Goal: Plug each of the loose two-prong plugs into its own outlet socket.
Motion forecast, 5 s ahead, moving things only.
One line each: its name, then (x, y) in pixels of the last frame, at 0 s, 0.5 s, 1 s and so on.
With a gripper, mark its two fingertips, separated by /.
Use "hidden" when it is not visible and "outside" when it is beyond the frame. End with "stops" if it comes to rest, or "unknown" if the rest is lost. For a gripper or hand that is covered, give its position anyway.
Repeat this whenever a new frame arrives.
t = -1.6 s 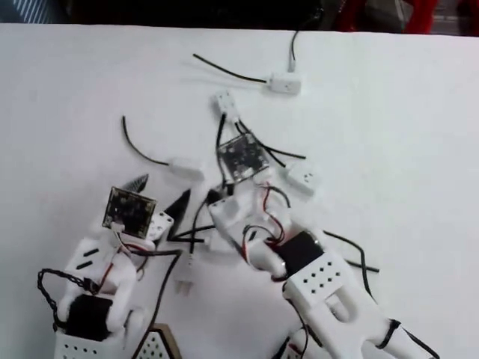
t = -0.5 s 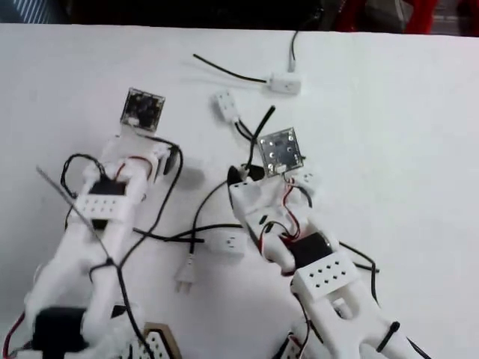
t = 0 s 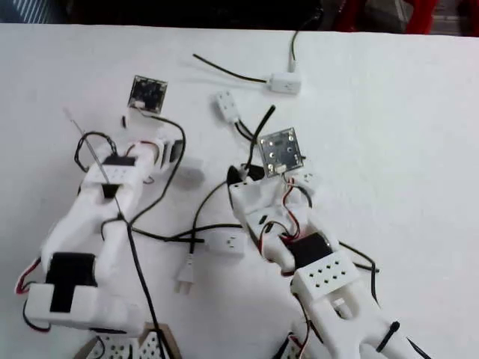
white outlet socket with black cord: (186, 169) (178, 180) (171, 190) (166, 193) (173, 190) (189, 185) stops
white two-prong plug with black cord: (244, 174) (244, 174) (244, 174) (244, 174) (244, 174) (249, 171) (232, 182) (212, 189) (197, 183) (186, 178) (187, 178)
left gripper: (150, 162)/(179, 162) (153, 171)/(178, 174) (157, 179)/(177, 187) (157, 185)/(178, 201) (166, 182)/(184, 202) (182, 177)/(202, 196) (150, 182)/(176, 194) (119, 191)/(149, 197) (108, 202)/(140, 205) (100, 210)/(132, 212) (100, 210)/(132, 212)
right gripper: (232, 166)/(245, 164) (232, 166)/(245, 164) (232, 166)/(245, 164) (232, 166)/(245, 164) (232, 166)/(245, 164) (237, 164)/(251, 162) (220, 176)/(234, 173) (200, 184)/(214, 180) (187, 180)/(201, 175) (176, 177)/(190, 171) (178, 177)/(191, 172)

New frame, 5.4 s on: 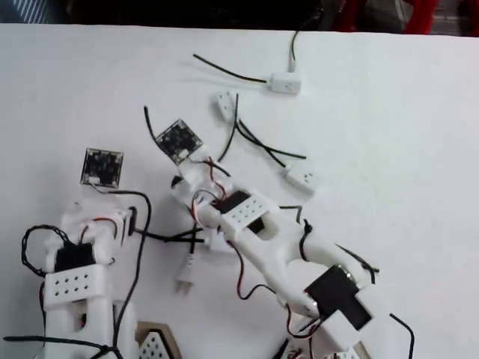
white outlet socket with black cord: (191, 183) (195, 185) (200, 187) (202, 188) (206, 188) (209, 188) (212, 189) (213, 187) (208, 188) stops
white two-prong plug with black cord: (185, 179) hidden hidden hidden hidden hidden (208, 187) (205, 180) (200, 184) (198, 183) (196, 179)
right gripper: (175, 178)/(189, 173) (179, 181)/(192, 176) (182, 185)/(195, 179) (188, 190)/(201, 184) (195, 193)/(209, 187) (192, 185)/(205, 179) (197, 184)/(212, 179) (193, 176)/(207, 172) (189, 182)/(204, 177) (188, 183)/(202, 178) (187, 179)/(201, 174)

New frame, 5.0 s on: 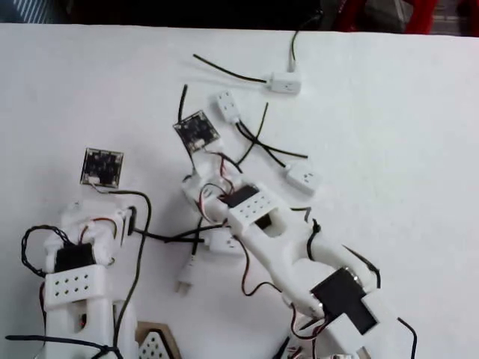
white outlet socket with black cord: (207, 185) (209, 185) (210, 185) (238, 153) (286, 115) (309, 101) (296, 117) (293, 119) stops
white two-prong plug with black cord: (196, 179) (197, 178) (199, 180) (224, 149) (271, 109) (293, 96) (281, 111) stops
white outlet socket with black cord: (227, 106) (227, 106) (227, 106) (227, 106) (227, 106) (227, 106) (227, 106) (227, 106) (227, 106) (222, 123) (218, 139)
right gripper: (187, 179)/(201, 174) (188, 179)/(202, 174) (190, 183)/(204, 178) (213, 146)/(227, 142) (259, 104)/(274, 102) (286, 91)/(303, 90) (285, 110)/(309, 108) (263, 130)/(287, 123) (231, 140)/(254, 131) (223, 146)/(245, 136) (216, 153)/(236, 142)

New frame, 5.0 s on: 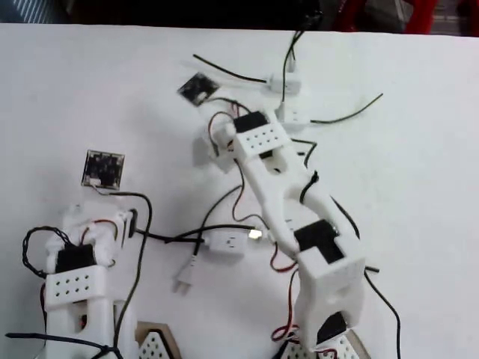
white outlet socket with black cord: (218, 139) (216, 162) (242, 156) (242, 156) (242, 156) (242, 156) (242, 156) hidden (242, 156) stops
white two-prong plug with black cord: (186, 274) (186, 274) (186, 274) (186, 274) (186, 274) (186, 274) (187, 279) (194, 276) (197, 274) stops
left gripper: (102, 213)/(134, 215) (102, 213)/(134, 215) (102, 213)/(134, 215) (98, 212)/(130, 213) (89, 211)/(121, 210) stops
right gripper: (216, 153)/(236, 142) (225, 182)/(242, 171) (257, 166)/(275, 157) (245, 172)/(265, 162) (221, 203)/(241, 190) (206, 213)/(226, 201) (209, 212)/(224, 202) (221, 180)/(239, 171) (209, 207)/(228, 196) (193, 248)/(212, 235) (193, 255)/(208, 243)

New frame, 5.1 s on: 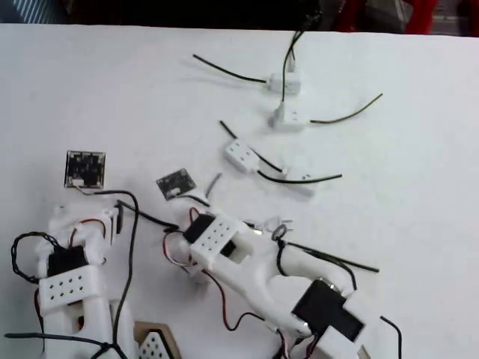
white two-prong plug with black cord: (198, 274) (207, 246) (217, 248) (219, 260) (219, 260) (219, 262) (216, 256) (205, 228) (207, 206) (206, 213) (206, 220)
left gripper: (87, 210)/(119, 209) (87, 210)/(119, 209) (87, 210)/(119, 209) (87, 210)/(119, 209) (87, 210)/(119, 209) (87, 210)/(119, 209) (87, 210)/(119, 209) (87, 210)/(119, 209) (94, 208)/(126, 208) (127, 196)/(160, 203) (161, 184)/(195, 197)
right gripper: (194, 255)/(207, 243) (194, 216)/(209, 208) (215, 207)/(231, 200) (224, 241)/(242, 229) (218, 261)/(236, 247) (212, 267)/(228, 253) (208, 262)/(223, 249) (197, 232)/(212, 221) (195, 204)/(210, 194) (196, 213)/(210, 201) (197, 222)/(210, 207)

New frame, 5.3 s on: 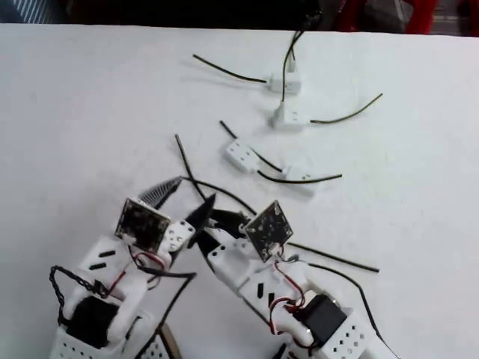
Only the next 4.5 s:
white outlet socket with black cord: (242, 156) (242, 156) (242, 156) (241, 156) (238, 159) (234, 162) (230, 165) (225, 170) (223, 172) (222, 173)
white two-prong plug with black cord: (206, 224) (232, 203) (258, 181) (279, 164) (281, 162) (283, 161) stops
white outlet socket with black cord: (221, 227) (221, 227) (221, 227) (221, 227) (221, 227) (221, 227) (218, 230) (202, 242) (199, 245) (199, 245)
left gripper: (181, 177)/(216, 194) (184, 163)/(219, 174) (186, 149)/(222, 154) (191, 140)/(226, 140) (202, 146)/(232, 151) (213, 152)/(237, 162) (221, 158)/(239, 173) (216, 162)/(232, 183) (207, 151)/(225, 171) (185, 151)/(211, 166)
right gripper: (197, 227)/(210, 211) (222, 201)/(235, 191) (248, 174)/(261, 170) (269, 153)/(282, 154) (272, 153)/(285, 153) stops

